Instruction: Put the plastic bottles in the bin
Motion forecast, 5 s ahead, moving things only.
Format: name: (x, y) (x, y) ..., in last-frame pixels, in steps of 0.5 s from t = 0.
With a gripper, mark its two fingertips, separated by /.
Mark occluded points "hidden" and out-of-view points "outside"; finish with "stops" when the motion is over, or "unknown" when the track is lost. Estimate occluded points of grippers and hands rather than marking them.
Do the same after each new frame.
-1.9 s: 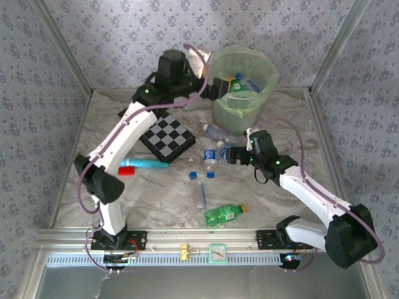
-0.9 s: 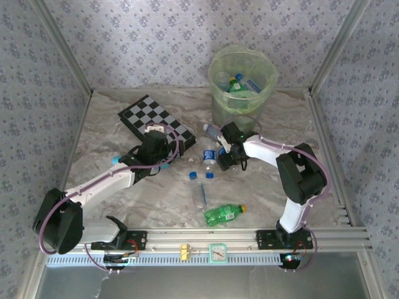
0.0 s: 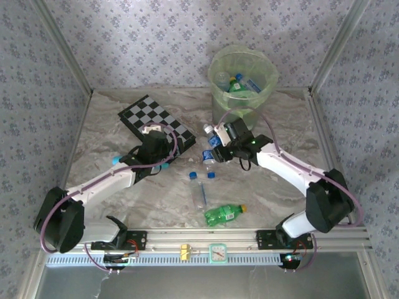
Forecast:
white-capped bottle with blue label: (216, 143) (226, 104) (235, 65) (233, 63) (243, 78) (248, 81) (251, 82) stops
blue-capped bottle with blue label: (209, 158) (209, 158) (209, 158) (209, 158) (209, 158) (209, 158) (209, 158) (209, 158) (209, 158) (206, 157) (209, 129)
robot's left gripper: (157, 146)/(178, 142) (160, 149)/(181, 145) (161, 151)/(182, 147) (161, 151)/(181, 147) (159, 152)/(180, 148) (161, 152)/(181, 148) (178, 153)/(199, 152) (194, 156)/(215, 157) (199, 153)/(217, 154) (201, 154)/(212, 154) (192, 130)/(203, 130)
robot's right gripper: (216, 153)/(225, 147) (209, 108)/(220, 101) (232, 65)/(244, 62) (231, 71)/(242, 67) (227, 72)/(247, 66) (229, 73)/(254, 67) (230, 126)/(252, 124) (235, 133)/(255, 136) (240, 132)/(260, 136) (242, 132)/(263, 136) (243, 133)/(264, 137)

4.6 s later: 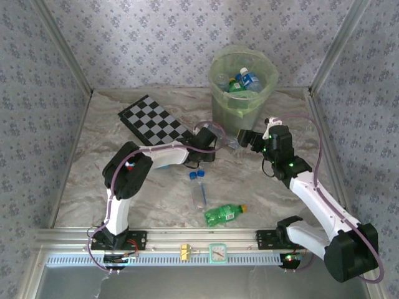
blue-capped bottle with blue label: (206, 157) (210, 122) (213, 88) (217, 69) (219, 66) (221, 69) (222, 77) (224, 81) (226, 85) stops
robot's left gripper: (199, 154)/(210, 154) (191, 119)/(203, 118) (205, 68)/(217, 71) (220, 63)/(231, 65) (214, 54)/(224, 51) (216, 59)/(229, 55) (216, 59)/(232, 56) (232, 76)/(248, 75) (200, 82)/(217, 81) (163, 123)/(181, 119) (151, 151)/(168, 143)
robot's right gripper: (243, 132)/(263, 136) (243, 133)/(264, 138) (244, 135)/(265, 140) (246, 134)/(266, 138) (247, 134)/(267, 139) (248, 136)/(269, 140) (246, 138)/(266, 142) (244, 139)/(264, 142) (225, 145)/(246, 141) (210, 144)/(227, 133) (214, 147)/(229, 134)

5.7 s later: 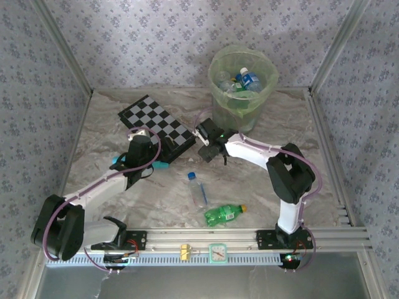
clear bottle with white cap: hidden (221, 140) hidden hidden (211, 134) (206, 102) (243, 65) (248, 66) (245, 73) (241, 80) (242, 81)
robot's right gripper: (207, 153)/(221, 139) (221, 146)/(234, 134) (215, 151)/(228, 139) (213, 151)/(222, 144) (209, 146)/(215, 140) (204, 117)/(212, 112) (247, 76)/(257, 73) (252, 83)/(261, 80) (248, 83)/(265, 77) (237, 88)/(263, 79) (222, 148)/(246, 146)

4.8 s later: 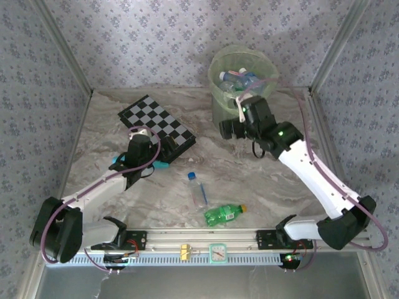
green bottle with yellow cap: (224, 214) (224, 214) (224, 214) (222, 209) (222, 202) (225, 191) (222, 143) (232, 85) (245, 70) hidden hidden
robot's left gripper: (155, 150)/(171, 141) (159, 154)/(177, 147) (159, 157)/(177, 151) (158, 158)/(176, 151) (155, 156)/(173, 149) (154, 157)/(173, 150) (154, 157)/(172, 150) (155, 156)/(173, 149) (153, 156)/(172, 150) (155, 154)/(174, 148) (156, 154)/(175, 148)
robot's right gripper: (225, 124)/(250, 118) (220, 181)/(243, 181) (216, 212)/(238, 212) (213, 214)/(234, 218) (212, 203)/(232, 206) (218, 203)/(231, 204) (214, 151)/(226, 149) (220, 87)/(233, 84) (243, 72)/(255, 67) (248, 75)/(259, 69) (251, 70)/(260, 63)

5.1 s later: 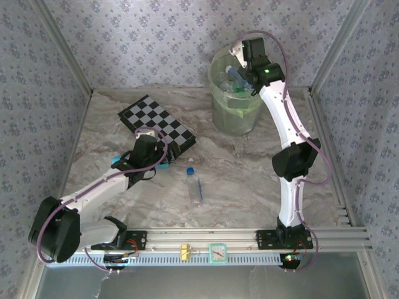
clear bottle with blue cap: (194, 188) (194, 188) (194, 188) (194, 188) (194, 188) (194, 188) (194, 188) (194, 188) (194, 176) (195, 161) (190, 121)
robot's left gripper: (156, 153)/(175, 148) (157, 154)/(176, 149) (158, 155)/(177, 149) (159, 155)/(178, 150) (159, 158)/(179, 153) (167, 171)/(187, 169) (184, 182)/(205, 185) (188, 187)/(209, 192) (192, 188)/(205, 191) (194, 176)/(203, 177) (187, 123)/(196, 124)
robot's right gripper: (251, 68)/(260, 61) (250, 70)/(266, 56) (241, 66)/(264, 53) (251, 59)/(275, 58) (245, 60)/(264, 63) (242, 58)/(263, 61) (259, 60)/(285, 61) (257, 105)/(281, 108) (257, 128)/(278, 133) (257, 128)/(277, 134) (255, 131)/(274, 138)

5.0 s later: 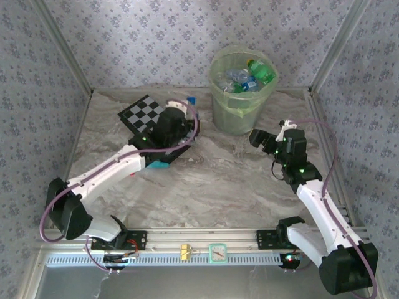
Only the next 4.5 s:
clear bottle with white cap: (238, 75) (238, 75) (238, 75) (238, 75) (238, 75) (238, 75) (238, 75) (240, 77) (243, 79) (246, 81)
clear bottle with blue cap: (190, 121) (208, 70) (220, 52) (224, 55) (227, 57) (227, 57) (228, 57) (235, 60) (242, 64) (247, 66)
robot's left gripper: (187, 122)/(196, 123) (205, 74)/(214, 78) (217, 54)/(225, 59) (216, 56)/(227, 62) (217, 57)/(232, 66) (212, 50)/(219, 51) (206, 47)/(212, 45) (219, 56)/(223, 55) (226, 62)/(230, 61) (230, 71)/(239, 72)

